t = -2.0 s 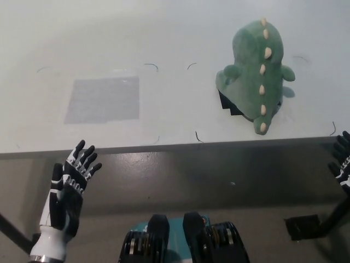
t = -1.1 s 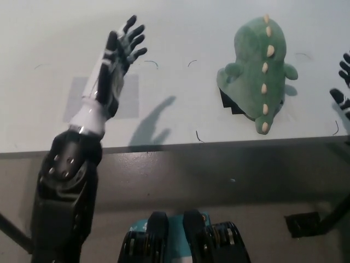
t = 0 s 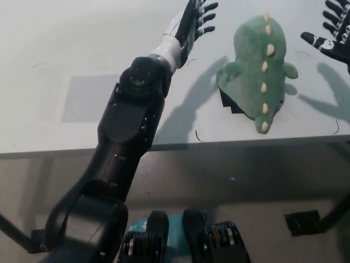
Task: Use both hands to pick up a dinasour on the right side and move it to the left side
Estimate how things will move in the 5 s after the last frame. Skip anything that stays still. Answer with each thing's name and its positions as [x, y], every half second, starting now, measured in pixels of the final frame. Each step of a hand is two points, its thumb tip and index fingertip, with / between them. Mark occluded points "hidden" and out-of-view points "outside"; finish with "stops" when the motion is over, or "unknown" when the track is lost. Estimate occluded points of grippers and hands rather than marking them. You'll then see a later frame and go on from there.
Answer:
green plush dinosaur: [256, 75] [259, 72] [259, 72] [259, 72] [261, 72] [262, 73] [261, 74] [262, 77] [254, 78] [232, 76] [194, 76]
left hand: [198, 0]/[210, 0] [210, 0]/[213, 20] [209, 36]/[212, 56] [208, 53]/[212, 68] [215, 55]/[218, 70] [238, 58]/[240, 73] [240, 59]/[242, 74] [240, 61]/[241, 76] [231, 67]/[232, 81] [209, 68]/[212, 81] [168, 72]/[172, 82]
right hand: [302, 35]/[330, 0] [290, 38]/[311, 20] [281, 60]/[302, 43] [274, 80]/[295, 62] [271, 80]/[296, 65] [261, 80]/[296, 74] [257, 80]/[293, 75] [255, 87]/[290, 80] [248, 90]/[283, 83] [224, 87]/[260, 78] [187, 97]/[225, 79]

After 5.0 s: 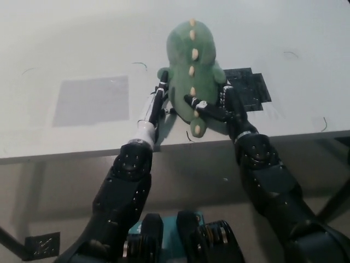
green plush dinosaur: [192, 76] [164, 77] [131, 83] [93, 95] [85, 101] [85, 103] [90, 100] [95, 97] [91, 101] [95, 100] [95, 100]
left hand: [165, 72]/[169, 82] [137, 75]/[142, 82] [95, 87]/[103, 87] [45, 113]/[55, 102] [39, 122]/[49, 111] [32, 127]/[48, 112] [29, 120]/[47, 106] [9, 115]/[30, 104] [0, 135]/[16, 120] [6, 161]/[27, 145] [25, 174]/[45, 157]
right hand: [185, 98]/[223, 79] [157, 110]/[191, 81] [128, 130]/[156, 89] [99, 148]/[120, 100] [94, 154]/[114, 105] [94, 156]/[113, 106] [110, 149]/[126, 100] [158, 129]/[169, 81] [196, 123]/[215, 76] [222, 144]/[251, 102] [265, 160]/[289, 110]

